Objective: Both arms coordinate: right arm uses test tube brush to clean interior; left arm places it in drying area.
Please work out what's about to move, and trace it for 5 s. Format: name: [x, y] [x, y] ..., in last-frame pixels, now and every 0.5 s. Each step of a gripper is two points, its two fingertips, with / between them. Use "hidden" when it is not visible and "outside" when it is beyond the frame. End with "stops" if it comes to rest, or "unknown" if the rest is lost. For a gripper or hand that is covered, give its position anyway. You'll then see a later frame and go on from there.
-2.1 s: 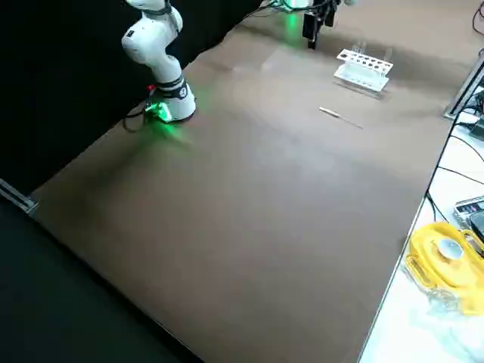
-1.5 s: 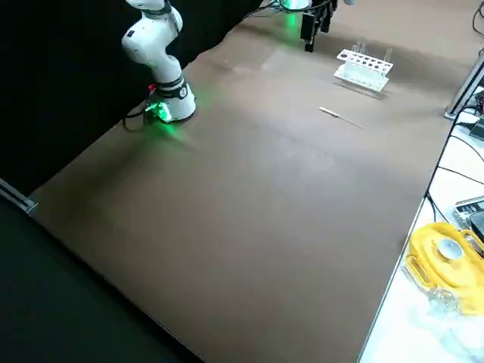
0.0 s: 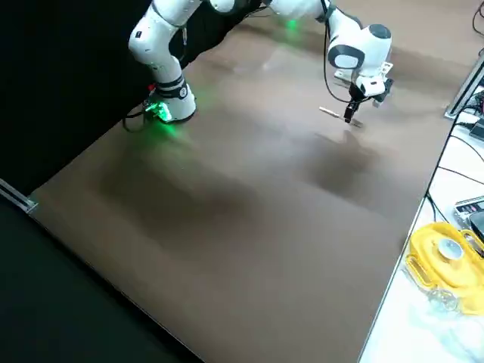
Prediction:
test tube brush: [339, 117] [339, 117] [338, 118] [338, 117] [337, 113] [339, 106] [353, 87] [359, 78] [364, 69] [366, 63] [368, 57]
robot's right gripper: [348, 121]/[355, 110] [347, 125]/[353, 115] [349, 124]/[352, 119] [350, 122]/[350, 122] [351, 117]/[351, 117] [354, 101]/[354, 101] [367, 77]/[367, 77] [370, 61]/[370, 60] [373, 53]/[373, 53] [370, 46]/[370, 46] [376, 37]/[375, 37]

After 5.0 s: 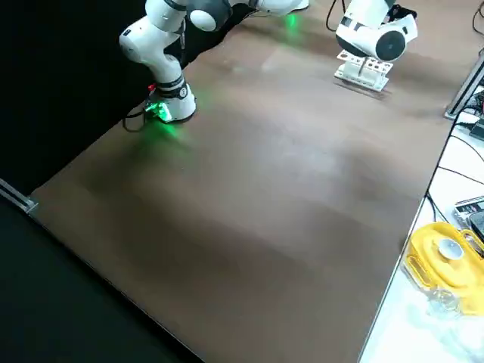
robot's right gripper: [376, 37]/[375, 37] [383, 20]/[383, 20] [398, 8]/[397, 8] [400, 7]/[400, 7] [399, 9]/[399, 9] [399, 12]/[399, 12] [398, 14]/[398, 14] [395, 21]/[395, 21] [393, 26]/[393, 26] [390, 32]/[390, 32] [390, 33]/[390, 33]

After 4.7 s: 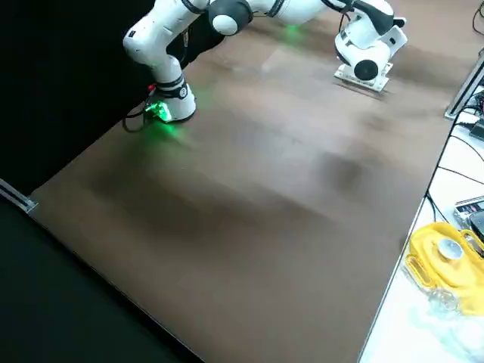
test tube brush: hidden hidden hidden hidden hidden hidden hidden hidden hidden [353, 115] [342, 121]
robot's left gripper: outside outside outside outside outside outside/[425, 8] [397, 31]/[418, 36] [388, 45]/[409, 51] [379, 50]/[400, 56] [371, 57]/[392, 63] [370, 57]/[390, 63]
robot's right gripper: [390, 33]/[389, 33] [392, 31]/[392, 31] [394, 28]/[394, 28] [396, 27]/[395, 27] [397, 24]/[397, 24] [401, 18]/[400, 18] [403, 11]/[403, 10] [408, 11]/[408, 11] [394, 54]/[394, 53] [373, 89]/[373, 89] [357, 121]/[357, 120]

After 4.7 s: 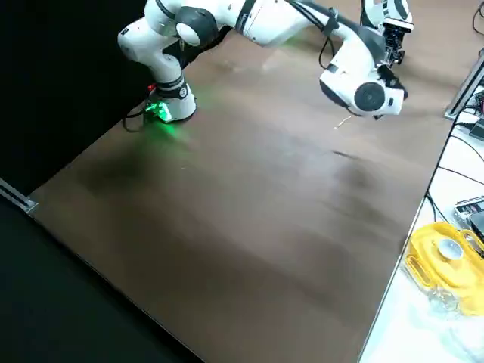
test tube brush: [353, 115] [333, 126] [312, 138] [293, 149] [288, 158] [283, 167] stops
clear glass test tube: hidden hidden hidden [386, 64] [385, 64] [385, 64] [386, 63] [387, 62] [391, 57] [395, 52] [403, 36]
robot's left gripper: [371, 57]/[391, 63] [371, 57]/[391, 63] [375, 57]/[392, 61] [379, 60]/[397, 62] [380, 61]/[395, 63] [382, 63]/[394, 64] [382, 64]/[390, 66] [384, 65]/[389, 66] [384, 65]/[389, 66] [390, 57]/[396, 58] [397, 44]/[403, 46]
robot's right gripper: [367, 105]/[366, 104] [351, 129]/[351, 128] [333, 138]/[333, 137] [304, 160]/[304, 160] [293, 169]/[293, 169] [289, 175]/[299, 161] [289, 174]/[299, 160] [288, 172]/[297, 159] [284, 173]/[293, 161] [281, 169]/[289, 158] [299, 166]/[308, 152]

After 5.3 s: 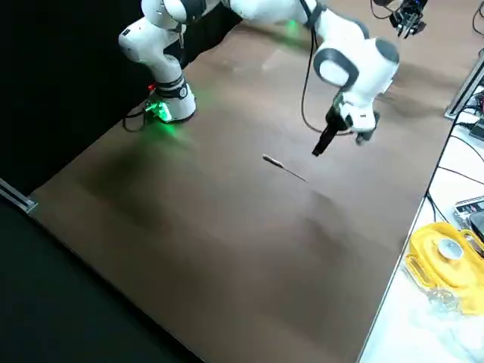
clear glass test tube: [408, 26] [407, 18] [406, 10] [406, 5] [405, 8] [405, 11] [403, 22] [402, 34] [400, 39] [399, 44] [398, 46]
robot's left gripper: [401, 32]/[407, 34] [404, 14]/[407, 18] [405, 11]/[404, 16] [407, 9]/[403, 13] [400, 4]/[394, 6] [404, 18]/[398, 18] [408, 27]/[402, 26] [404, 38]/[398, 37] [401, 44]/[395, 43] [400, 47]/[395, 46] [400, 49]/[395, 48]
robot's right gripper: [316, 153]/[325, 136] [331, 102]/[342, 86] [321, 63]/[337, 43] [313, 41]/[329, 22] [299, 45]/[316, 27] [298, 43]/[312, 24] [295, 49]/[309, 30] stops

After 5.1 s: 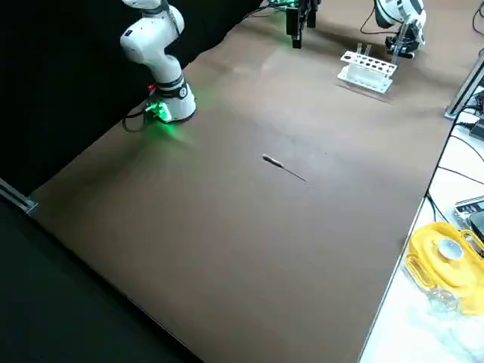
clear glass test tube: [398, 46] [398, 47] [398, 47] [398, 47] [398, 48] [397, 49] [395, 54] [393, 59] stops
robot's left gripper: [400, 50]/[394, 49] [400, 51]/[394, 50] [400, 51]/[395, 50] [400, 52]/[394, 51] [400, 52]/[394, 52] [399, 53]/[394, 52] [399, 55]/[393, 54] [409, 54]/[387, 51] [425, 27]/[401, 26] outside outside
robot's right gripper: [298, 47]/[310, 28] [298, 47]/[310, 28] [298, 47]/[310, 28] [297, 48]/[310, 29] [297, 48]/[310, 29] [296, 49]/[309, 30] [296, 49]/[309, 30] [296, 50]/[309, 31] [297, 52]/[309, 33] [296, 54]/[309, 35] [296, 58]/[309, 39]

